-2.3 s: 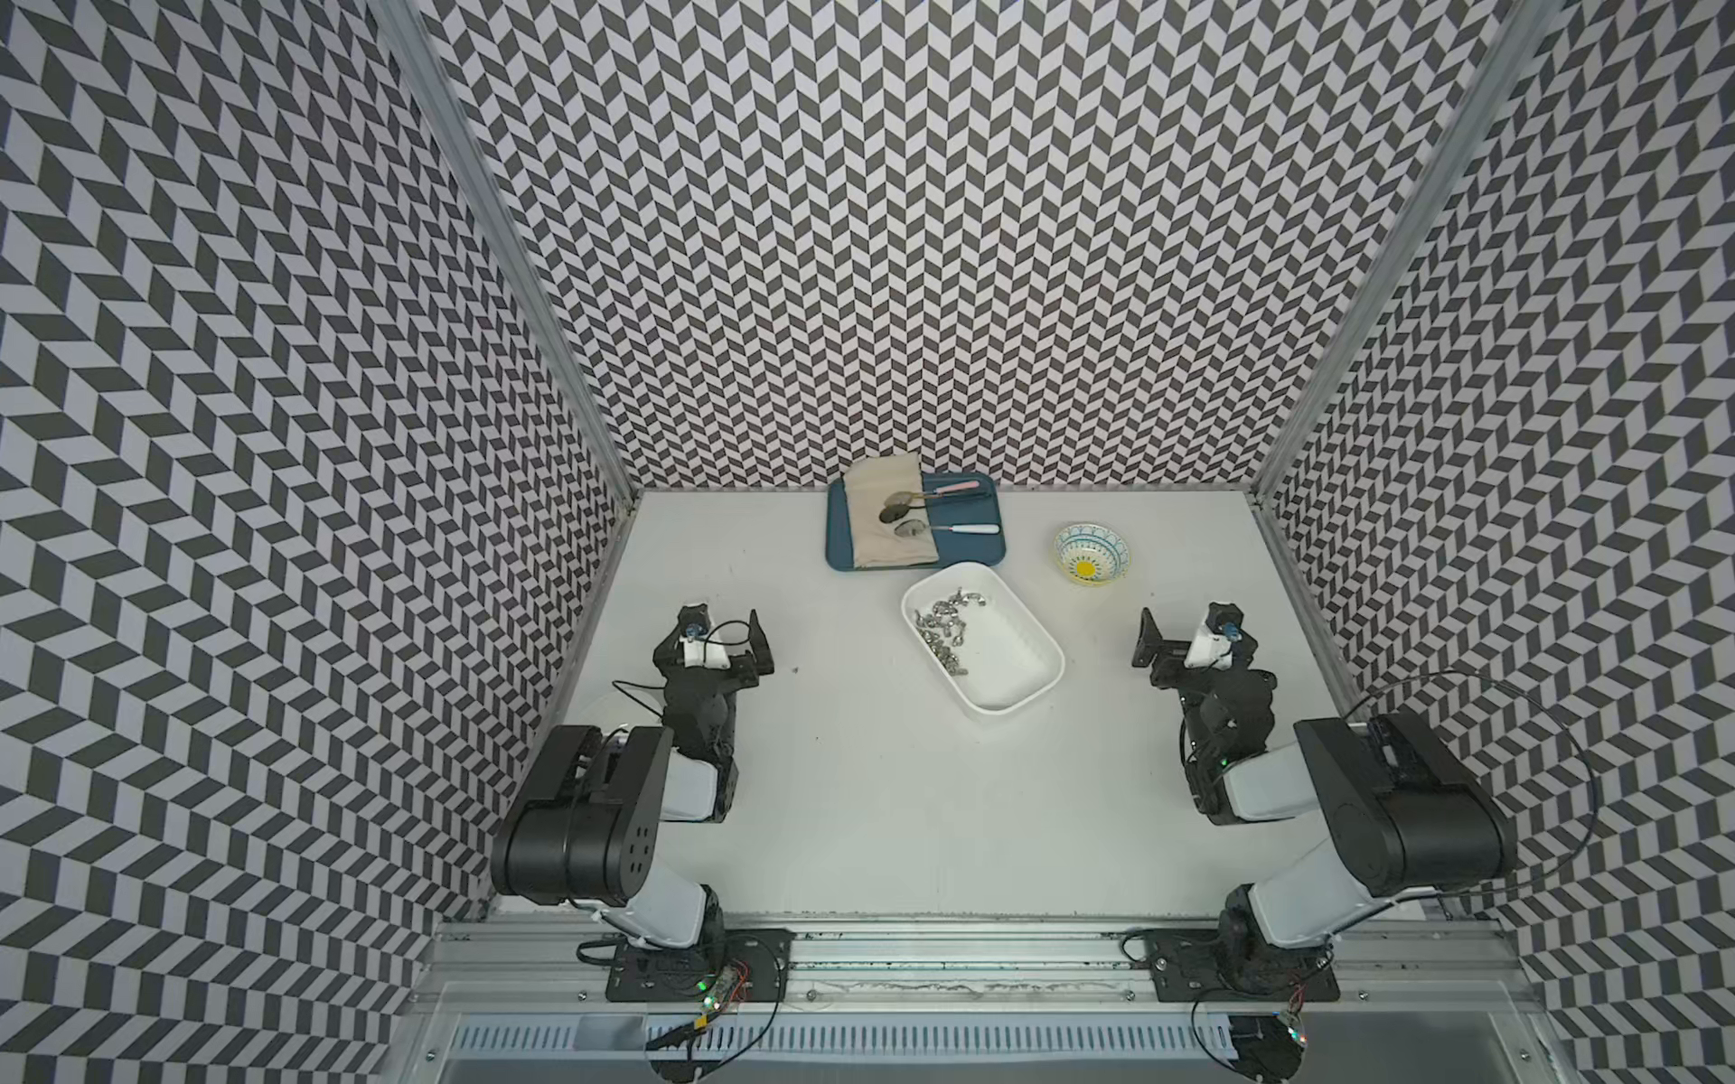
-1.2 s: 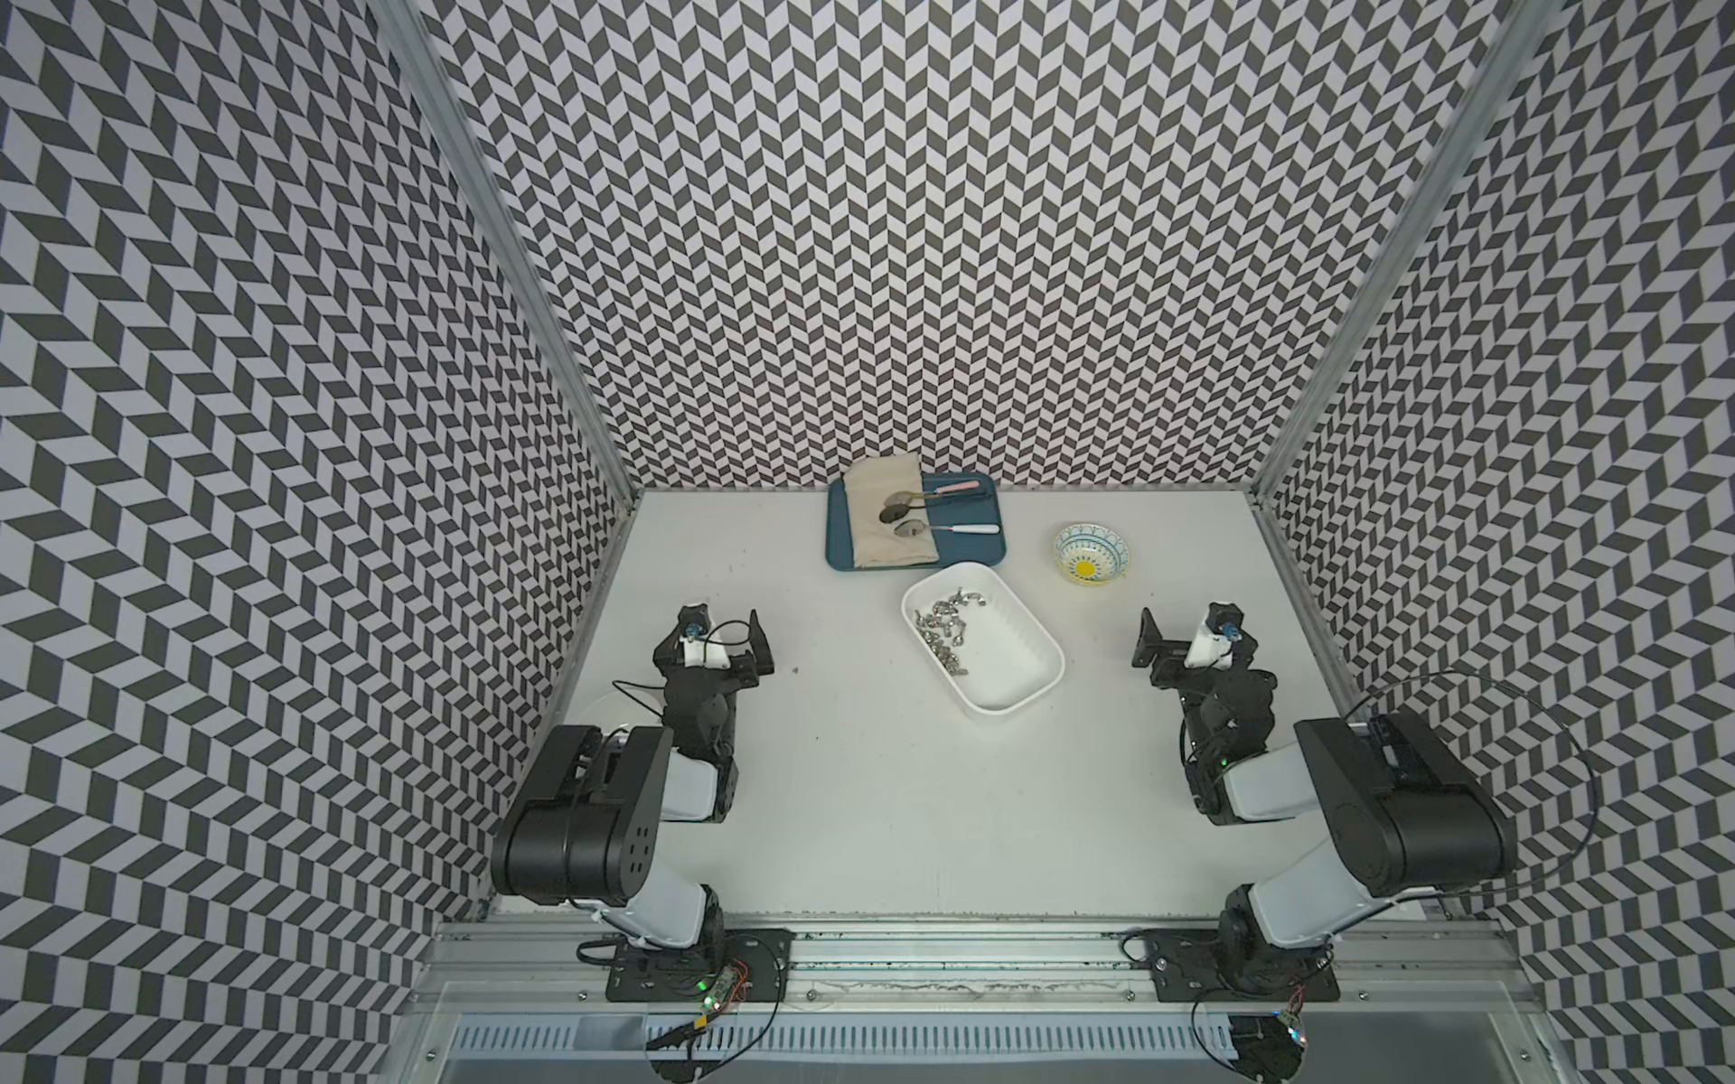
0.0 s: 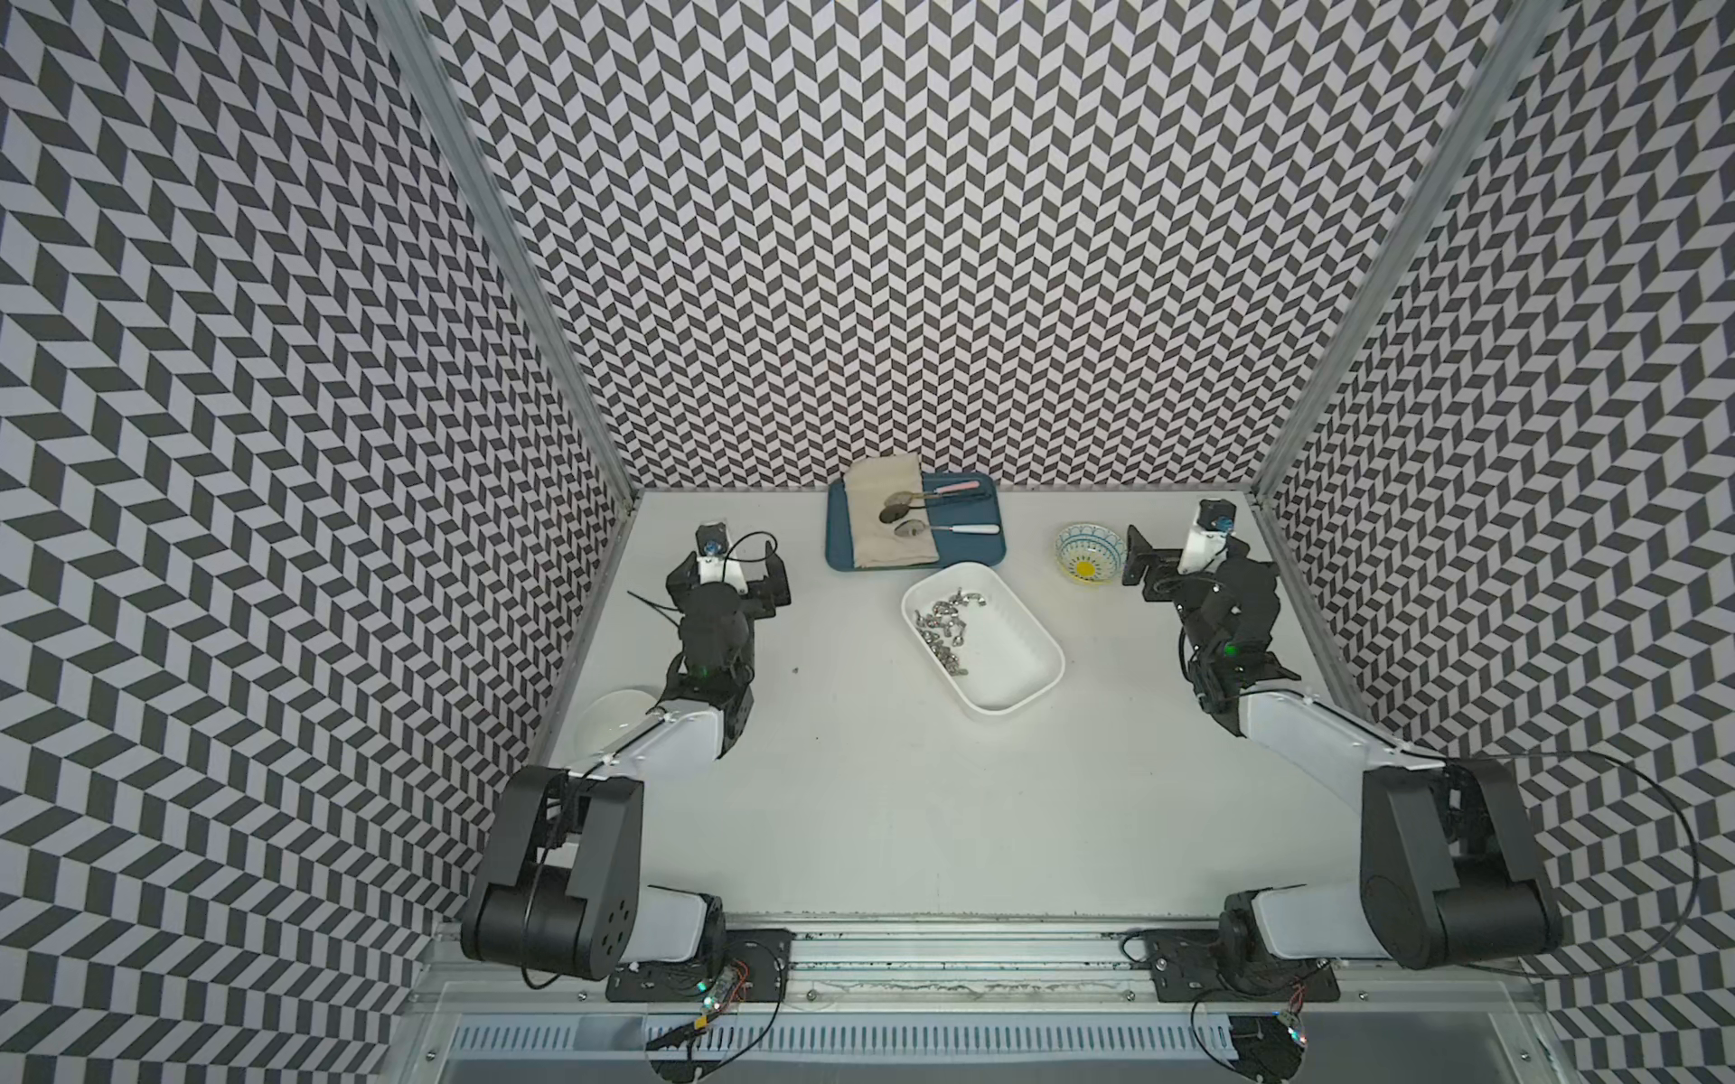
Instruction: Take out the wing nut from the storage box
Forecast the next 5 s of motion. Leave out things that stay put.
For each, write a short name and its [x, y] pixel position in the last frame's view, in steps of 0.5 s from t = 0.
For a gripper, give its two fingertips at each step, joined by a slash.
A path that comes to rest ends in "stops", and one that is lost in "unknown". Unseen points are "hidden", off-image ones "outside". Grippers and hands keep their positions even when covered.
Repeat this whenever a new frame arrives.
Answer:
metal wing nut: [954, 634] [954, 634] [954, 634] hidden hidden hidden hidden hidden hidden hidden [1084, 650]
robot's left gripper: [698, 556]/[769, 548] [764, 582]/[831, 569] [801, 646]/[864, 633] [800, 653]/[864, 640] [798, 654]/[862, 642] [796, 652]/[861, 640] [796, 651]/[861, 640] [798, 644]/[863, 633] [802, 639]/[866, 627] [803, 633]/[867, 622] [806, 618]/[871, 607]
robot's right gripper: [1128, 531]/[1196, 529] [955, 555]/[999, 539] [939, 611]/[959, 611] [946, 622]/[963, 625] [954, 632]/[968, 634] [958, 629]/[961, 629] [968, 609]/[969, 610] [1101, 605]/[1102, 605] [1087, 638]/[1089, 639] [1081, 642]/[1089, 643] [1071, 564]/[1091, 568]

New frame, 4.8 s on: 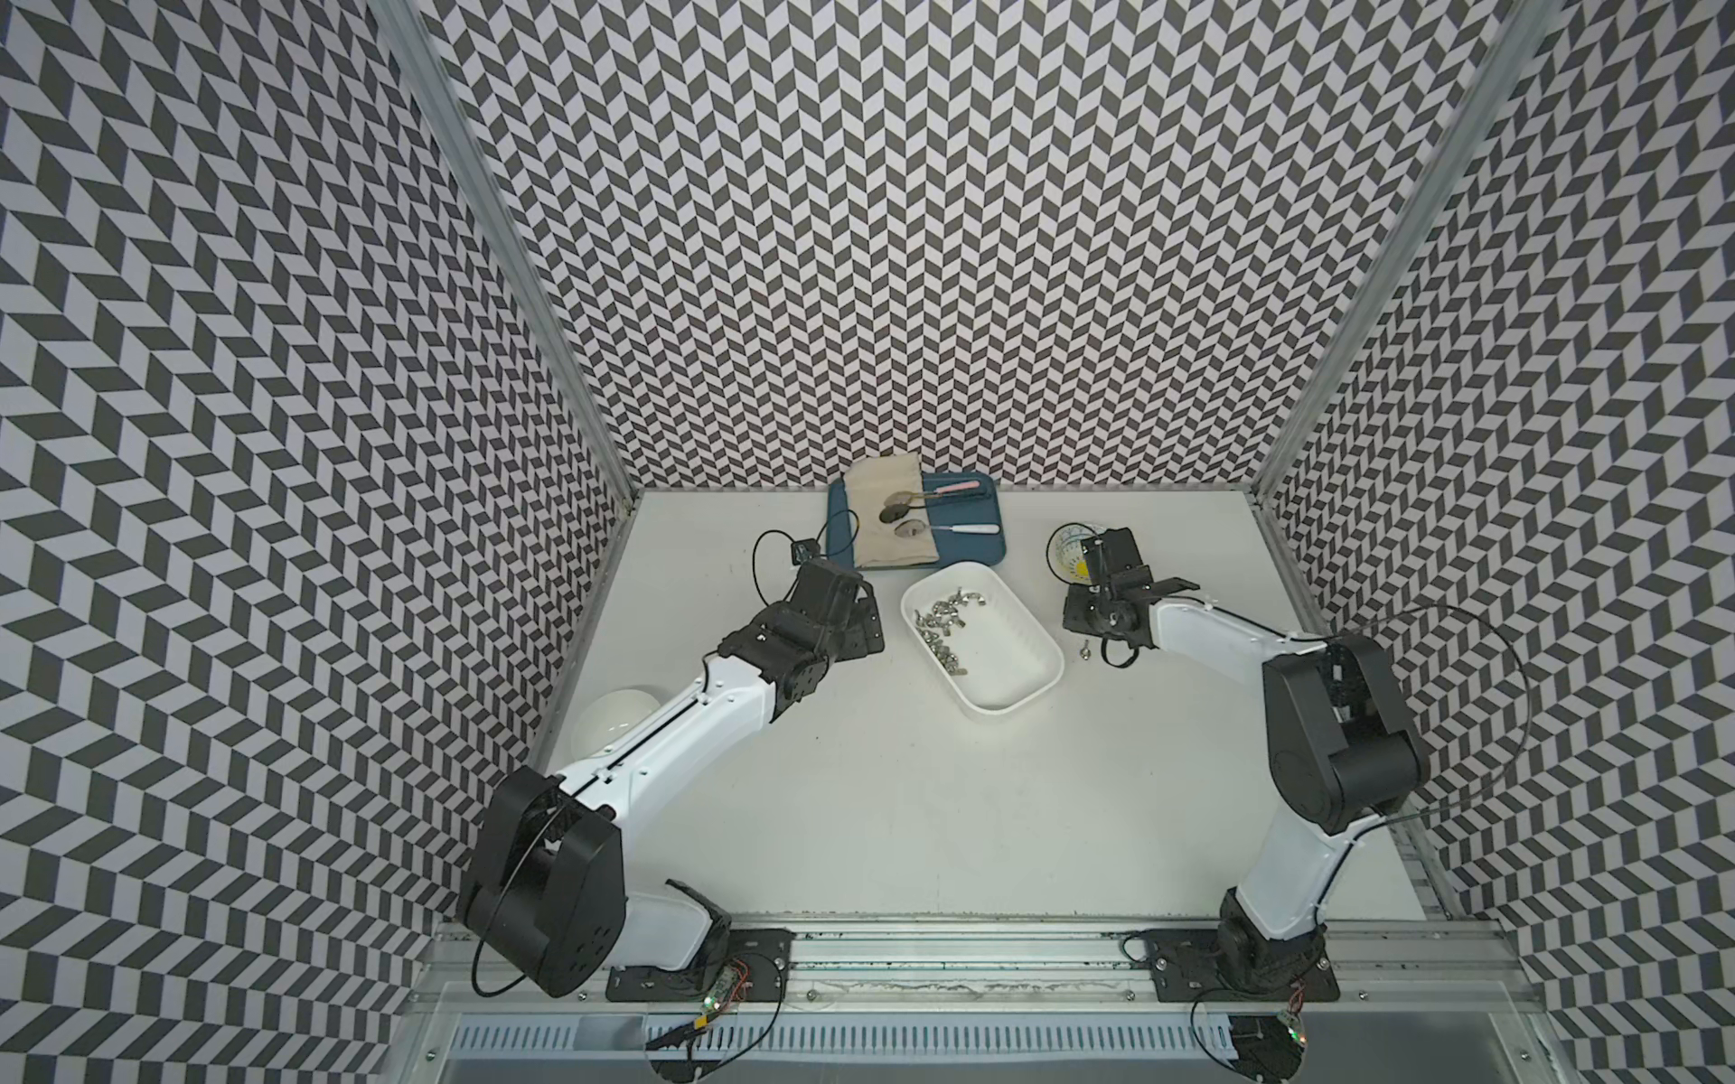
robot's right gripper: [1076, 613]/[1092, 616] [1015, 547]/[1037, 549] [945, 610]/[965, 609] [938, 611]/[958, 612] [948, 619]/[965, 623] [945, 622]/[957, 625] [947, 617]/[951, 618] [957, 611]/[959, 611] [1060, 573]/[1063, 574] [1108, 621]/[1111, 622] [1100, 638]/[1103, 639]

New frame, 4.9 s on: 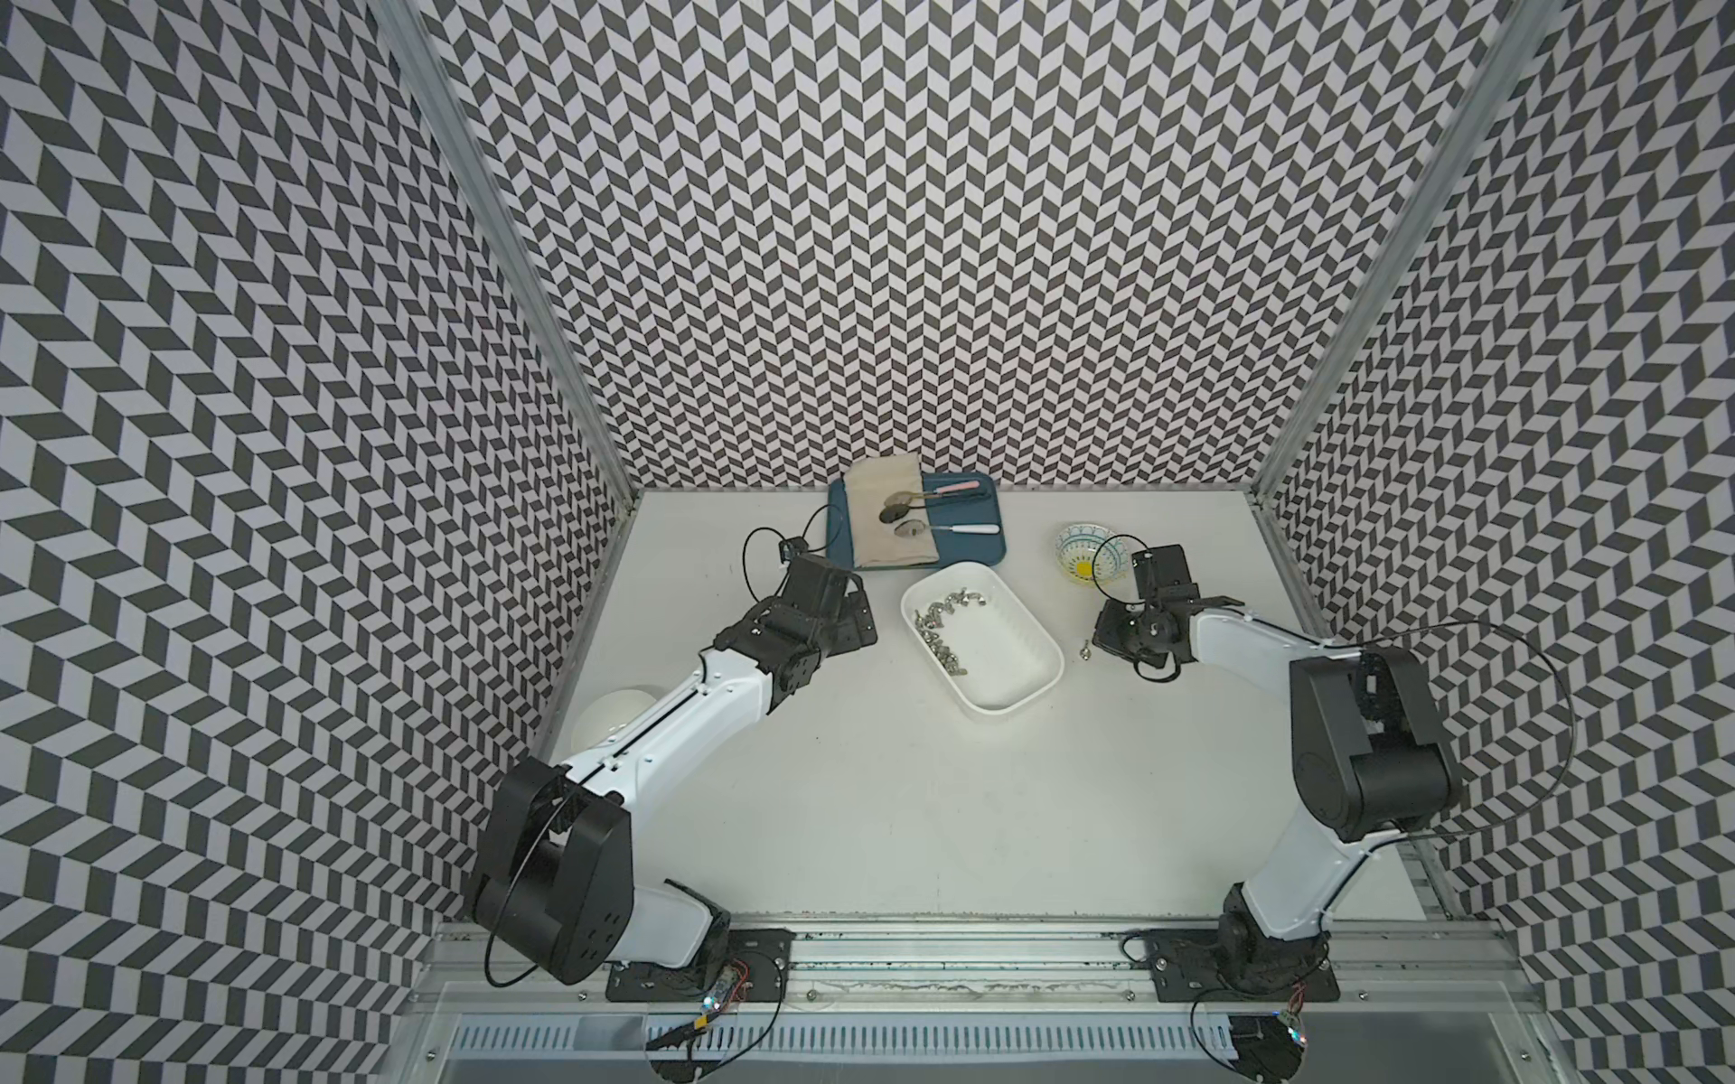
robot's right gripper: [1101, 638]/[1103, 639] [1099, 646]/[1101, 646] [1094, 640]/[1102, 644] [1039, 563]/[1051, 566] [939, 609]/[951, 610] [931, 606]/[944, 610] [932, 604]/[943, 608] [943, 602]/[948, 604] [951, 605]/[954, 605] [1049, 567]/[1051, 568] [1127, 625]/[1129, 626]

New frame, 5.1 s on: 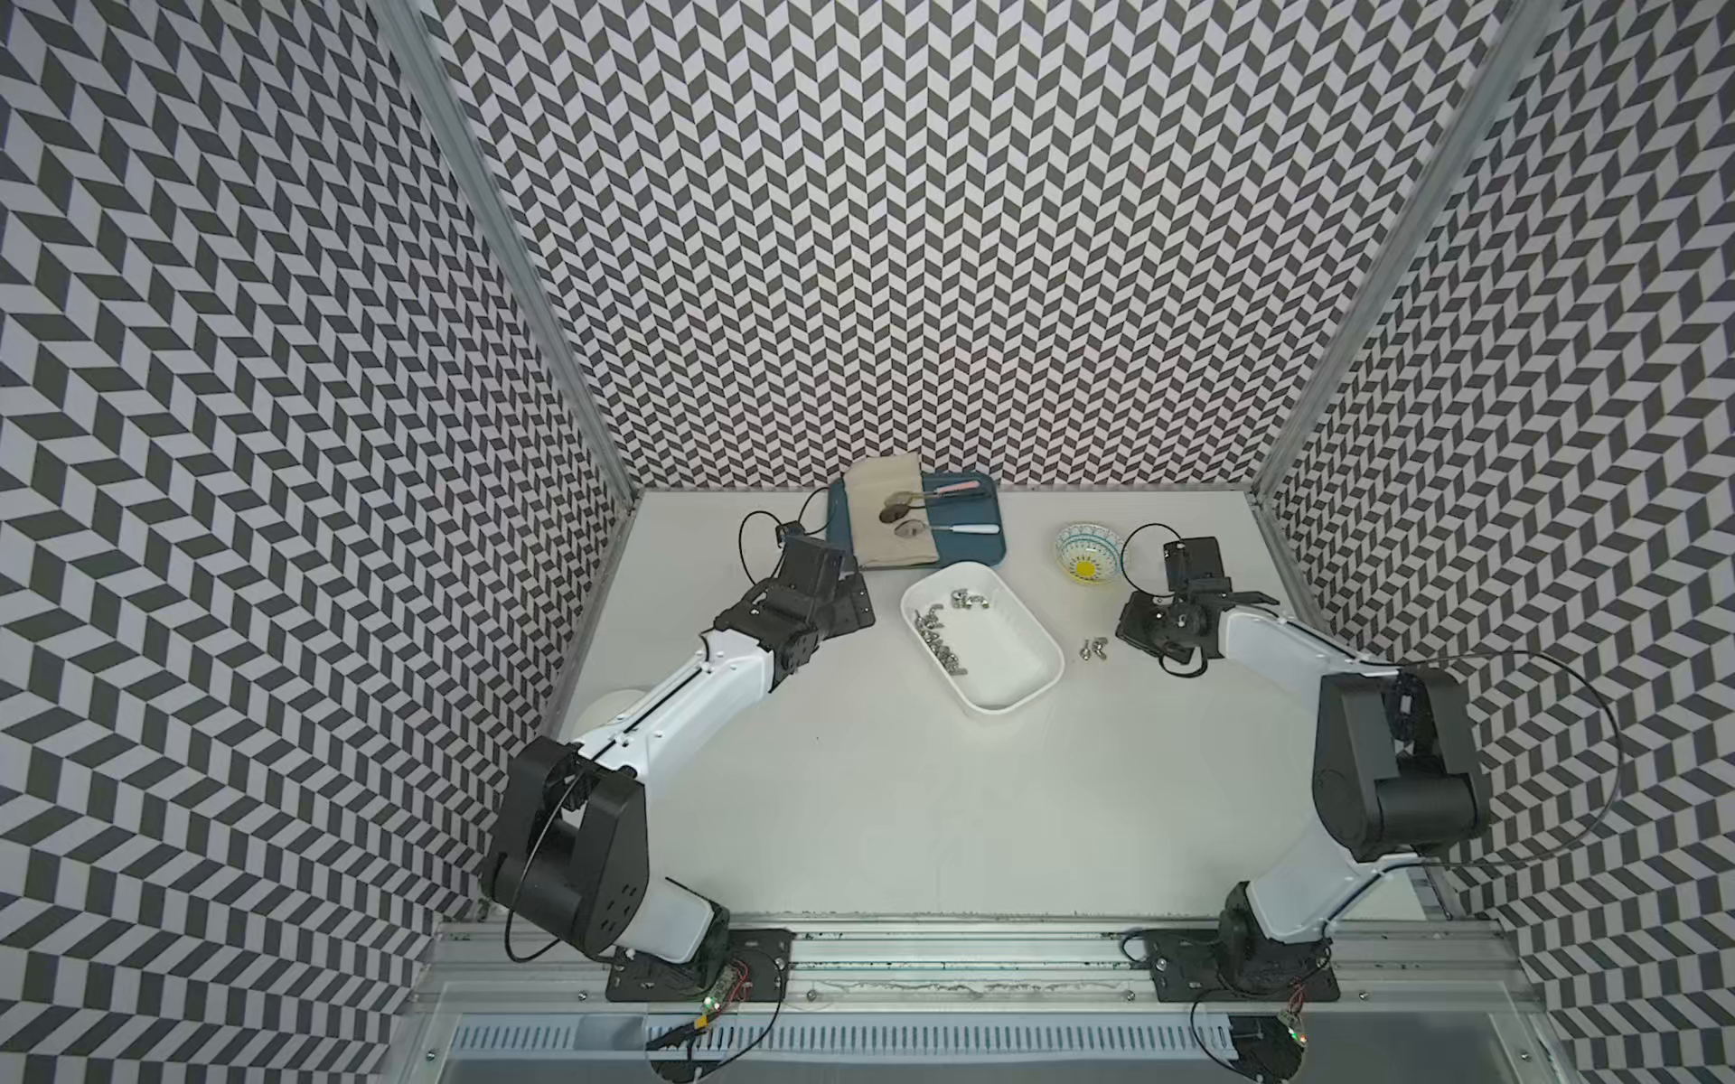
robot's right gripper: [1125, 631]/[1127, 632] [1118, 644]/[1119, 645] [1111, 644]/[1115, 646] [1105, 602]/[1115, 607] [973, 558]/[984, 560] [935, 613]/[946, 613] [932, 603]/[942, 604] [929, 607]/[939, 609] [929, 608]/[935, 609] [934, 611]/[935, 611] [985, 585]/[987, 585]

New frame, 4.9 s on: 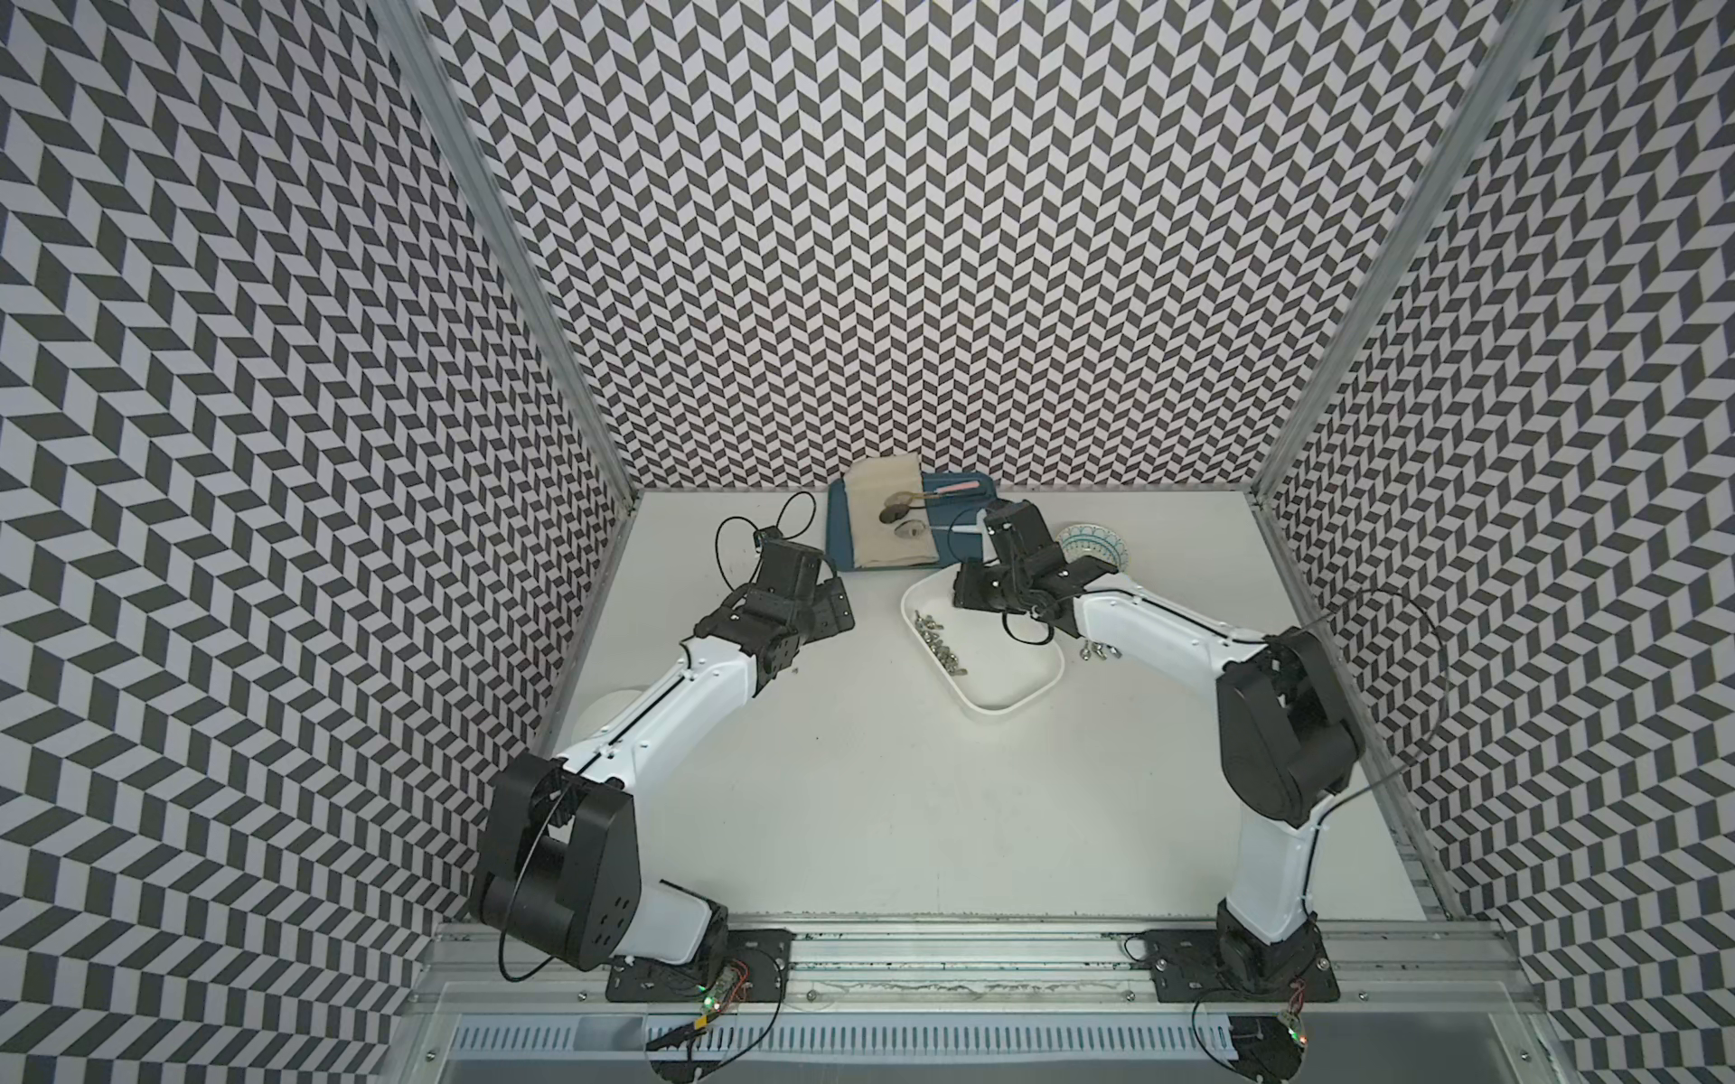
robot's right gripper: [959, 583]/[960, 583] [1081, 633]/[1083, 633] [1095, 674]/[1096, 674] [1089, 672]/[1090, 673] [1080, 651]/[1090, 654] [1032, 568]/[1045, 571] [954, 593]/[970, 600] [957, 592]/[973, 605] [966, 587]/[981, 602] [968, 591]/[978, 602] [971, 605]/[976, 609]

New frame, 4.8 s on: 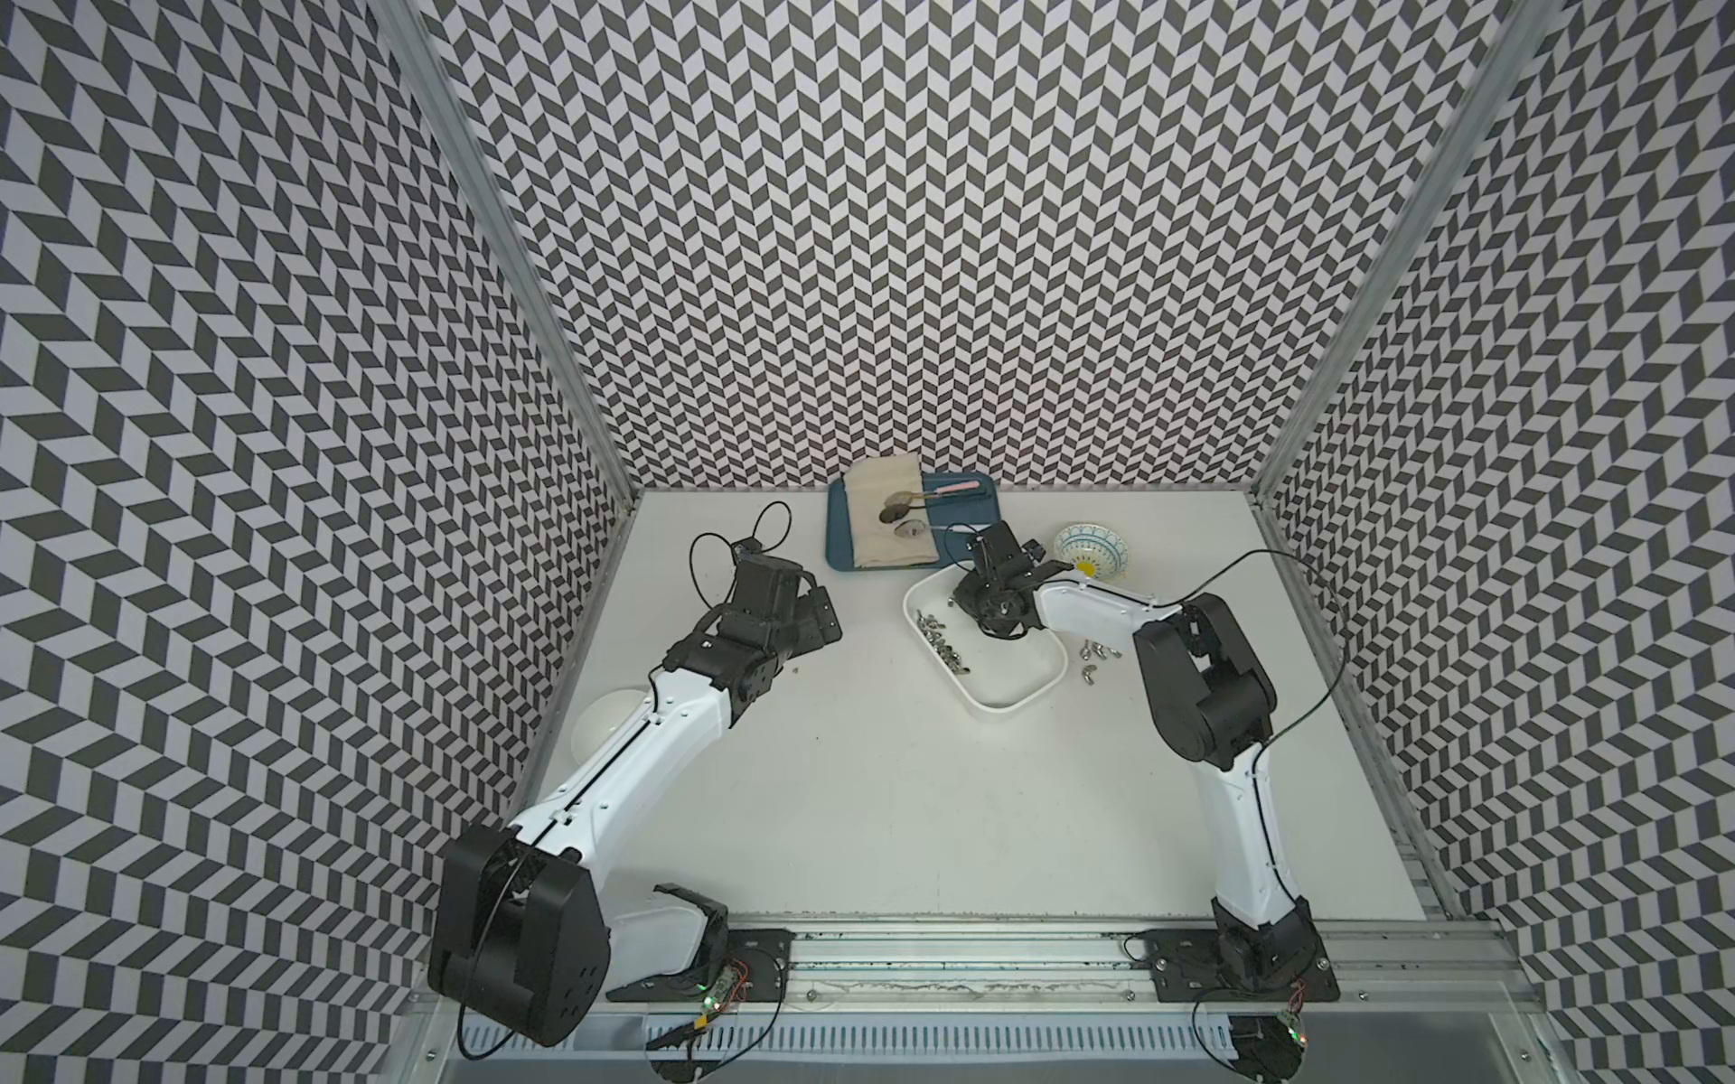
robot's right gripper: [971, 600]/[977, 605] [974, 585]/[982, 591] [969, 586]/[981, 592] [967, 594]/[981, 601] [972, 599]/[986, 606] [960, 598]/[975, 591] [977, 617]/[991, 604] [974, 626]/[990, 614] [963, 643]/[983, 635] [979, 638]/[1001, 641] [976, 653]/[996, 662]

